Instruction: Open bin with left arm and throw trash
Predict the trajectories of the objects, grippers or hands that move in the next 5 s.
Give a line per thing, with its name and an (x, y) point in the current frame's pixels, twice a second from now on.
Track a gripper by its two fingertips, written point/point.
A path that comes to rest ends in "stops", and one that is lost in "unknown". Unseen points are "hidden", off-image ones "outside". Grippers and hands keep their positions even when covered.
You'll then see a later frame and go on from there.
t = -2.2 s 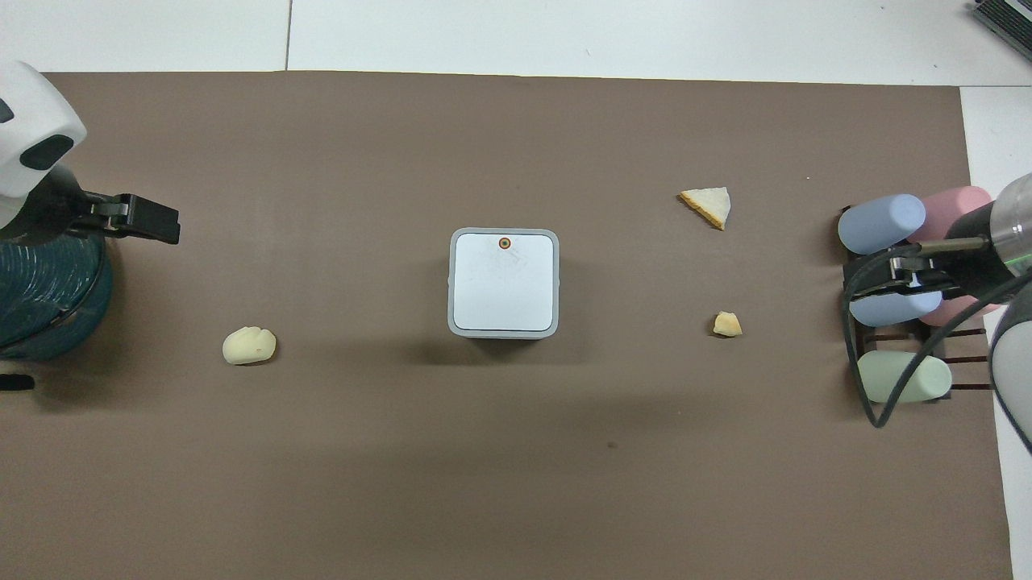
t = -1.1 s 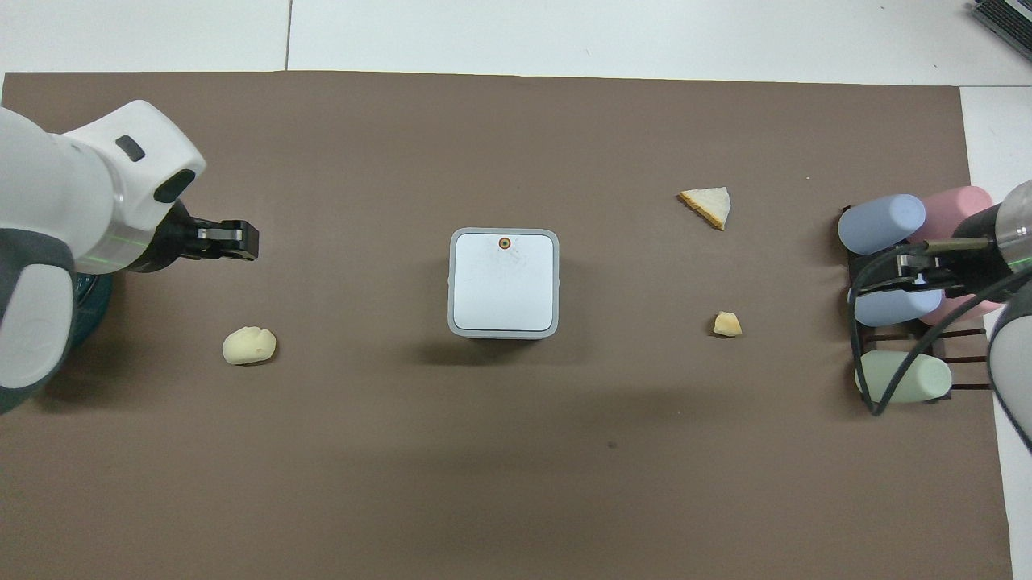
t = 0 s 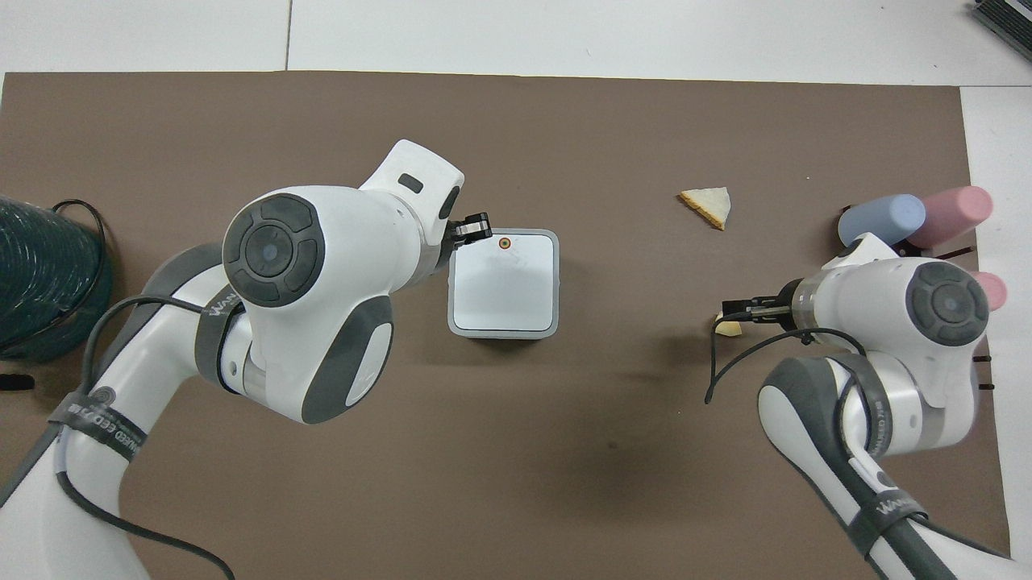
white bin lid: (503, 282) (503, 282) (503, 282) (503, 282) (503, 291) (503, 316) stops
small bread chunk: (727, 324) (727, 324) (719, 298) (709, 266) (656, 262) (601, 266) hidden hidden (469, 250) stops
robot's left gripper: (459, 233)/(459, 233) (481, 245)/(480, 245) (499, 250)/(498, 251) (507, 250)/(507, 250) (485, 239)/(484, 239) (390, 207)/(389, 208) (298, 221)/(275, 224) (253, 270)/(197, 272) (258, 301)/(210, 303) (265, 316)/(225, 317) (268, 329)/(229, 331)
robot's right gripper: (794, 306)/(734, 308) (754, 320)/(700, 325) (731, 311)/(709, 315) (715, 270)/(709, 270) (664, 269)/(658, 267) (558, 254)/(553, 251) (472, 267)/(467, 262) (495, 277)/(459, 239) (503, 291)/(458, 248) (573, 238)/(520, 203) (670, 212)/(611, 204)

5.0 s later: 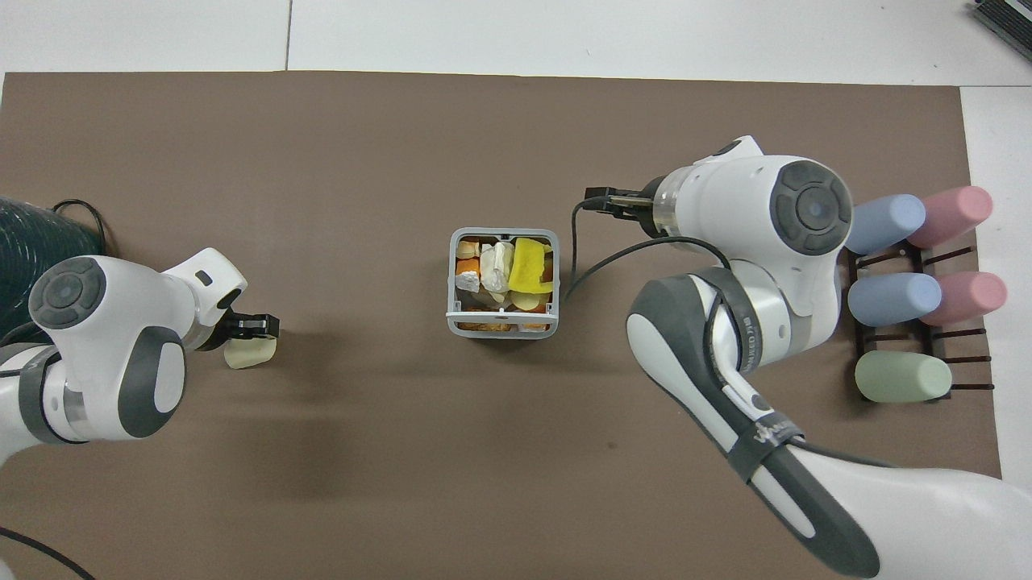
pale round bun: (248, 350) (248, 352) (248, 345) (285, 292) (388, 261) (464, 265) (475, 270) (481, 280) (479, 292) stops
triangular bread slice: hidden (708, 205) (708, 205) (708, 205) (708, 205) (708, 205) (708, 203) (707, 202) (707, 201) (706, 191) (674, 197)
robot's left gripper: (268, 328)/(229, 330) (260, 334)/(241, 335) (254, 326)/(247, 326) (287, 265)/(280, 265) (397, 234)/(390, 235) (473, 239)/(466, 241) (486, 240)/(465, 244) (488, 232)/(445, 242) (373, 207)/(328, 214) (225, 217)/(174, 217) (164, 224)/(82, 222)
robot's right gripper: (657, 213)/(598, 203) (748, 208)/(694, 228) (755, 205)/(705, 229) (737, 208)/(708, 221) (735, 209)/(707, 222) (723, 211)/(717, 214) (722, 206)/(720, 207) (735, 205)/(701, 219) (721, 210)/(705, 216) (716, 200)/(715, 201) (674, 215)/(672, 215)

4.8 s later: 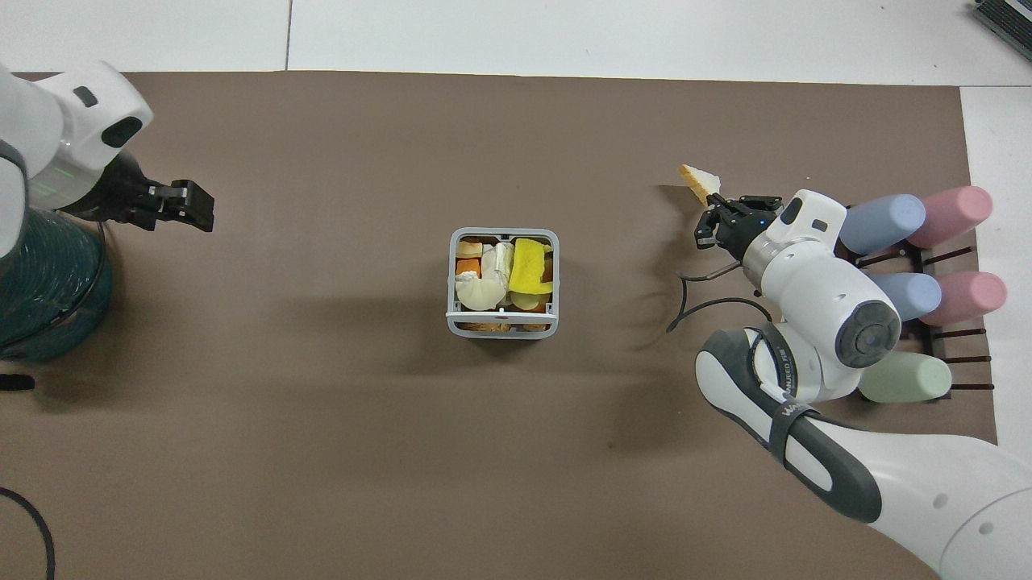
triangular bread slice: (701, 184) (634, 216) (578, 227) (518, 245) (497, 262) (498, 264) stops
robot's left gripper: (170, 224)/(104, 223) (167, 225)/(83, 222) (172, 228)/(89, 225) stops
robot's right gripper: (696, 204)/(694, 204) (641, 237)/(639, 236) (586, 246)/(584, 245) (514, 268)/(512, 267) (501, 284)/(499, 284) (513, 288)/(497, 283) (538, 278)/(489, 258) (629, 241)/(569, 211) (783, 246)/(713, 224) (886, 258)/(806, 237) (904, 249)/(819, 234)

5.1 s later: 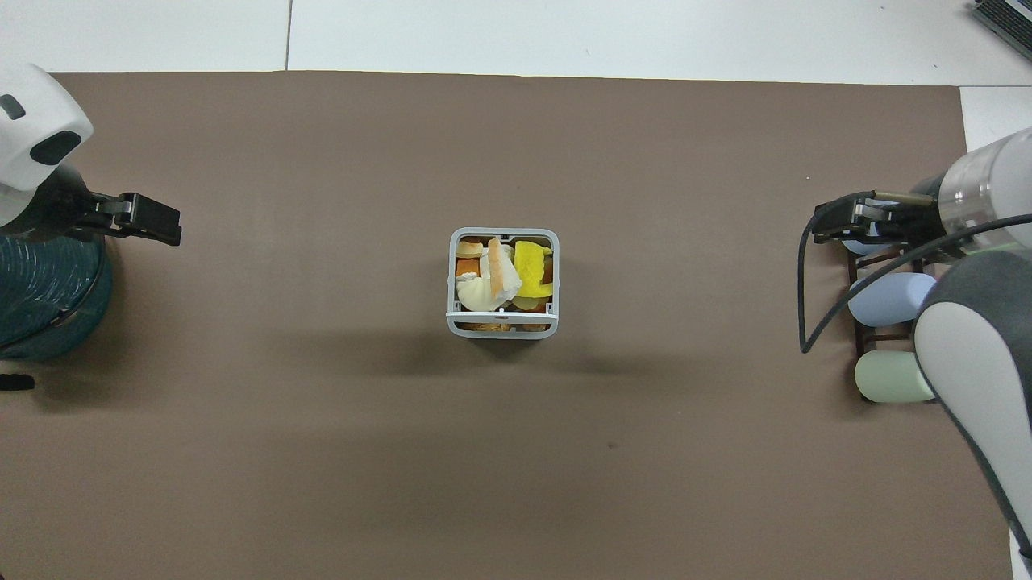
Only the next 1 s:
robot's right gripper: (908, 248)/(824, 233) (933, 249)/(848, 234) (931, 260)/(846, 245)

